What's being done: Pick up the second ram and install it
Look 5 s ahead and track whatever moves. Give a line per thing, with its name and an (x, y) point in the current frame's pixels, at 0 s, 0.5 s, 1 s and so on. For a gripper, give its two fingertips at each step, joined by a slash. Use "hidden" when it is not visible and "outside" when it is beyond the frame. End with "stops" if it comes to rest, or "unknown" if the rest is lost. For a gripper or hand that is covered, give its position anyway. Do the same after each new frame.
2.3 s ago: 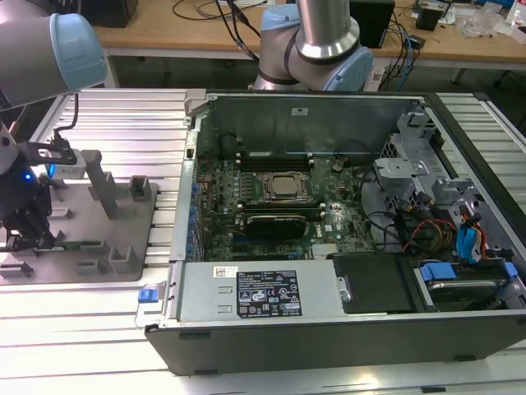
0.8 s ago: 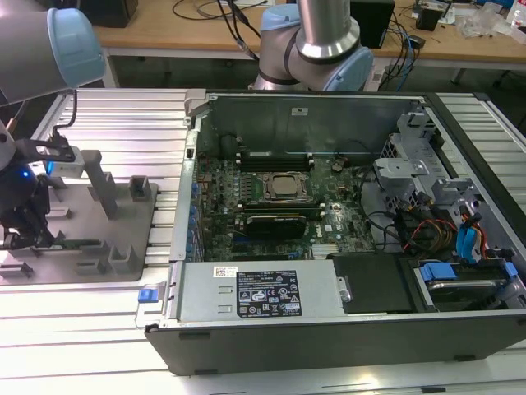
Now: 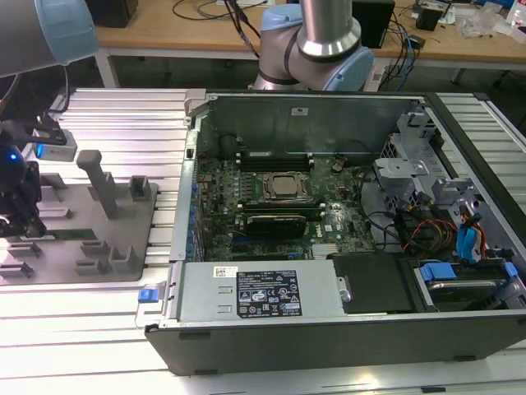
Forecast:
green RAM stick: (44, 236) (41, 231) (38, 225) (36, 221) (33, 214) (30, 209) (26, 202) (23, 196) (21, 191) (18, 185) (14, 178)
gripper: (27, 249)/(27, 249) (23, 244)/(23, 244) (20, 240)/(20, 240) (18, 234)/(18, 234) (15, 229)/(15, 229) (11, 224)/(11, 224) (6, 216)/(6, 216) (3, 212)/(3, 212) outside outside outside

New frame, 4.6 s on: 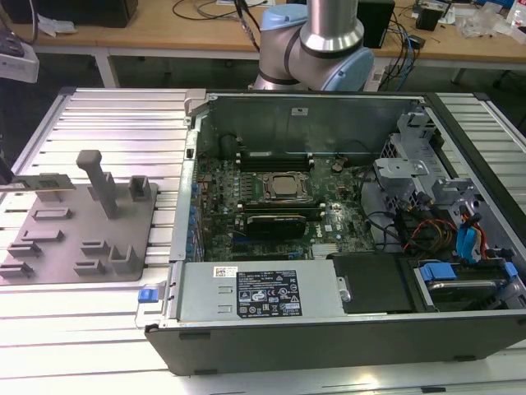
green RAM stick: (17, 184) (14, 177) (10, 172) (7, 168) (3, 157) (0, 149) (0, 141) (0, 141) (3, 141) (10, 140) (16, 140)

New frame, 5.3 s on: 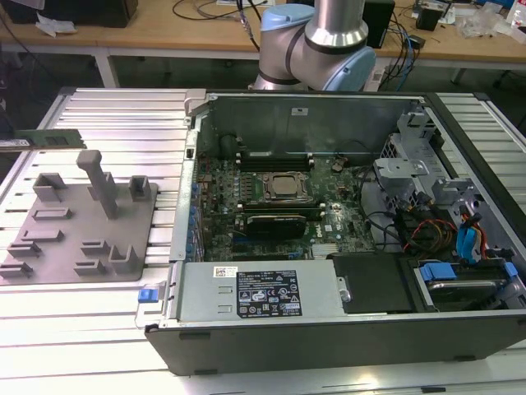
green RAM stick: (21, 140) (32, 140) (44, 140) (57, 140) (71, 140) (92, 140) (106, 140) (119, 140) (134, 140) (153, 141) (172, 142)
gripper: outside (12, 155)/(12, 155) (24, 155)/(24, 155) (40, 155)/(40, 155) (53, 155)/(53, 155) (74, 155)/(74, 155) (91, 155)/(91, 155) (104, 155)/(104, 155) (116, 155)/(116, 155) (124, 155)/(124, 155) (135, 155)/(135, 155)

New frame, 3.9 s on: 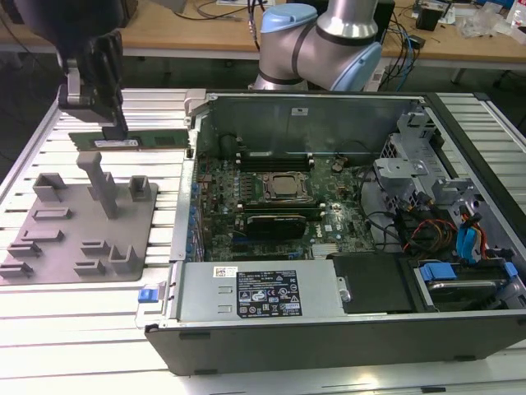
green RAM stick: (130, 140) (149, 141) (168, 142) (187, 143) (206, 144) (226, 147) (247, 151) (265, 153) (278, 156) (281, 160) (281, 165)
gripper: (114, 155)/(114, 155) (123, 155)/(123, 155) (133, 155)/(133, 155) (152, 155)/(152, 155) (185, 157)/(185, 157) (212, 159)/(212, 159) (231, 163)/(231, 163) (253, 167)/(253, 167) (265, 167)/(265, 167) (268, 170)/(268, 170) (268, 177)/(268, 177)

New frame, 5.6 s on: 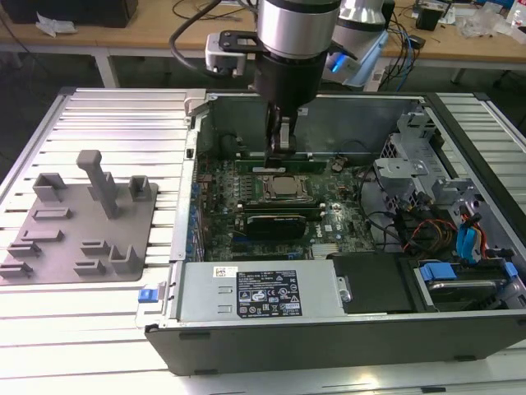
green RAM stick: (280, 167) (280, 166) (281, 167) (281, 170) (281, 171) (281, 171) (281, 172) (281, 173) (281, 177) (280, 183) (280, 186)
gripper: (267, 179)/(267, 179) (266, 178)/(266, 178) (267, 178)/(267, 178) (268, 181)/(268, 181) (268, 183)/(268, 183) (268, 183)/(268, 183) (268, 183)/(268, 183) (267, 184)/(267, 184) (267, 188)/(267, 188) (266, 194)/(266, 194) (266, 197)/(266, 197)

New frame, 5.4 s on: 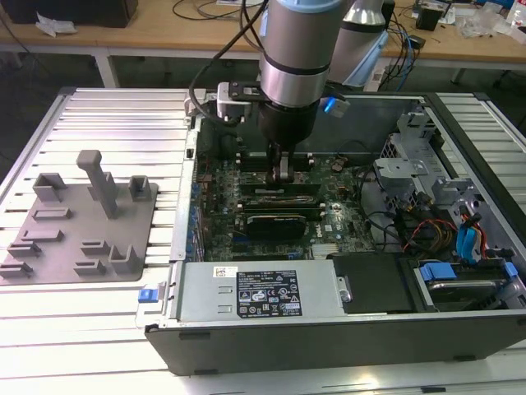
green RAM stick: (279, 189) (284, 192) (284, 194) (284, 196) (284, 198) stops
gripper: (267, 200)/(267, 200) (271, 203)/(271, 203) (271, 204)/(271, 204) (271, 206)/(271, 206) (271, 209)/(271, 209) stops

